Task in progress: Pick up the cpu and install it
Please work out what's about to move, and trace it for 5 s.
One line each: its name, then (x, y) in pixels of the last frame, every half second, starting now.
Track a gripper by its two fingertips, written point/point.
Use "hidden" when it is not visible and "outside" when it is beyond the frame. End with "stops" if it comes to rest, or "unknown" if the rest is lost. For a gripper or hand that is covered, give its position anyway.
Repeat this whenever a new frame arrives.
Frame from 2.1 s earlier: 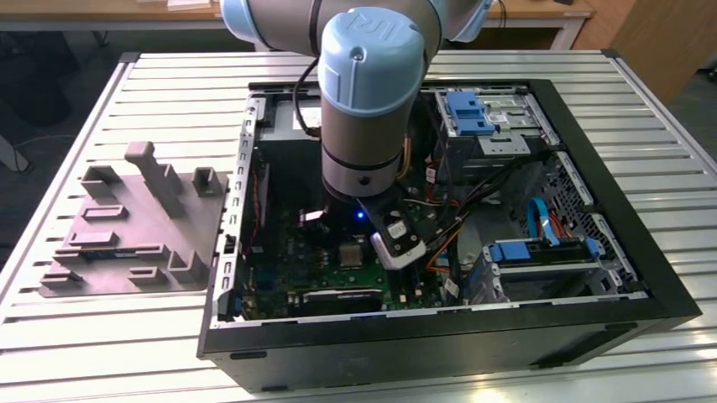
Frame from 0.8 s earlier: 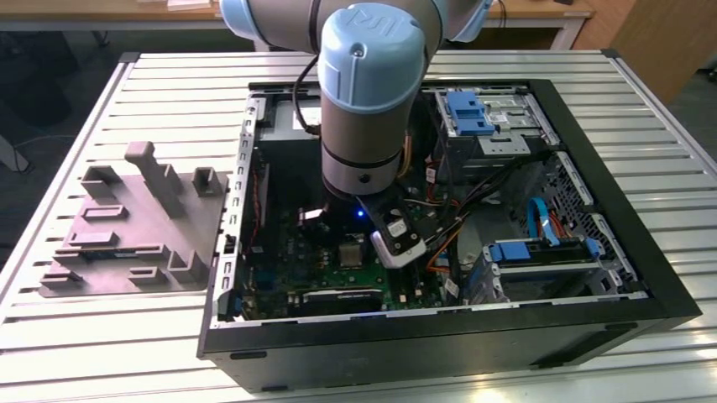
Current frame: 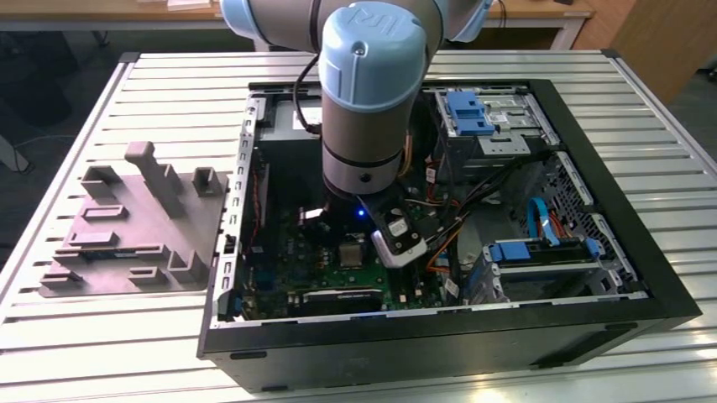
gripper: (371, 259)/(344, 261) (371, 257)/(343, 258) (371, 254)/(343, 256) (372, 252)/(343, 254) (366, 252)/(349, 253) (357, 252)/(357, 252) (357, 252)/(357, 252) (357, 252)/(357, 252) (357, 252)/(357, 252) (357, 251)/(357, 251) (357, 246)/(357, 246)

